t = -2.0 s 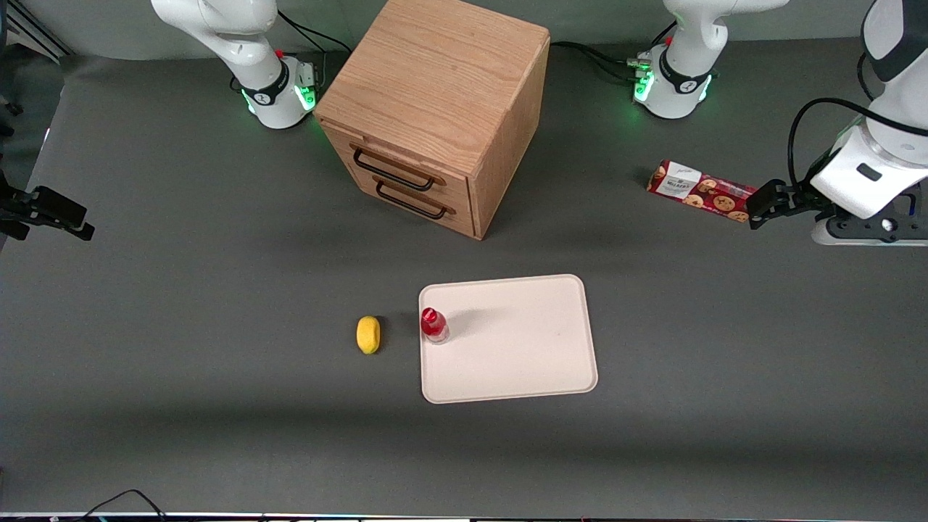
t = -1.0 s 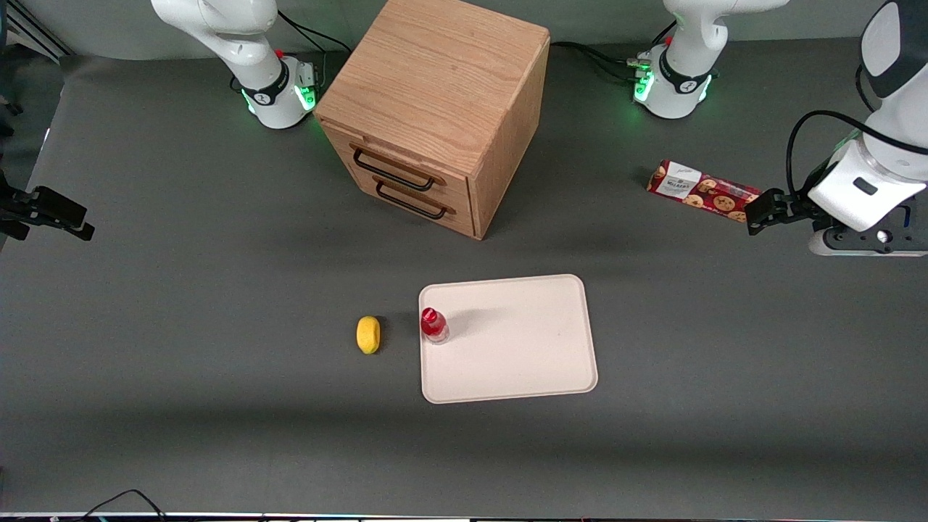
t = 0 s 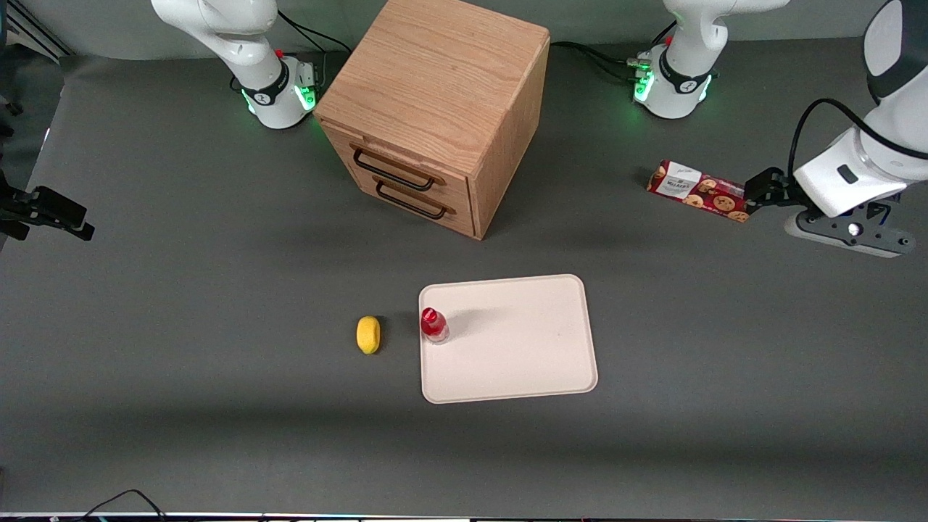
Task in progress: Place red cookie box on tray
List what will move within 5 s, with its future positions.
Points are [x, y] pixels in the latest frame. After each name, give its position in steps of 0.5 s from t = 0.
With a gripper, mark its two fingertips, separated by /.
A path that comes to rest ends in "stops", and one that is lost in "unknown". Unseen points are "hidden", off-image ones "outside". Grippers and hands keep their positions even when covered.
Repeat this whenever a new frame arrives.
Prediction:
red cookie box: [705, 191] [705, 191] [705, 191] [705, 191] [705, 191] [705, 191] [705, 191] [706, 191] [707, 190] [718, 192] [761, 198]
gripper: [750, 210]/[810, 222] [774, 189]/[821, 218] [749, 164]/[781, 201] [727, 162]/[745, 199] [727, 166]/[735, 202] [723, 170]/[725, 205] [716, 170]/[716, 205] [711, 168]/[710, 202] [707, 180]/[706, 193] [713, 194]/[713, 196] [749, 217]/[749, 220]

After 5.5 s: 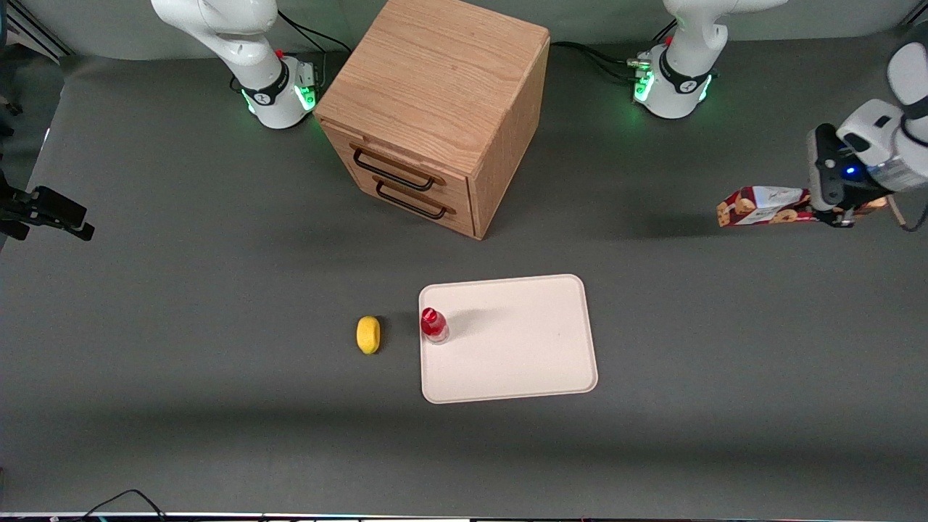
red cookie box: [800, 204] [785, 213] [718, 237] [669, 265] [635, 289] [601, 314] [575, 332] stops
gripper: [799, 204]/[800, 208] [803, 205]/[805, 209] [719, 225]/[723, 227] [648, 258]/[652, 259] [592, 290]/[596, 290] [572, 316]/[575, 315] [566, 329]/[569, 329] [563, 330]/[569, 330] [549, 333]/[585, 332] [577, 318]/[623, 316] [692, 274]/[748, 276]

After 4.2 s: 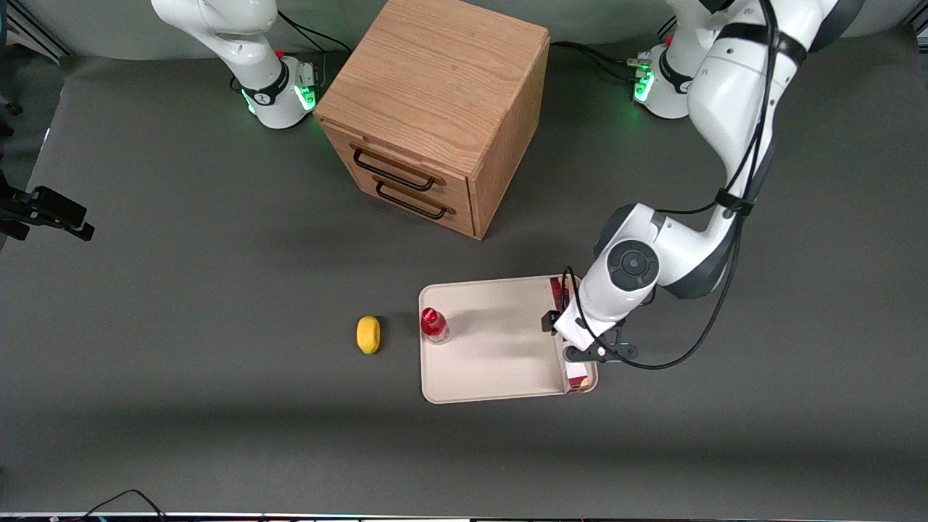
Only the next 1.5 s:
gripper: [555, 331]/[596, 329] [622, 295]/[673, 297] [739, 257]/[799, 259] [762, 226]/[822, 226]

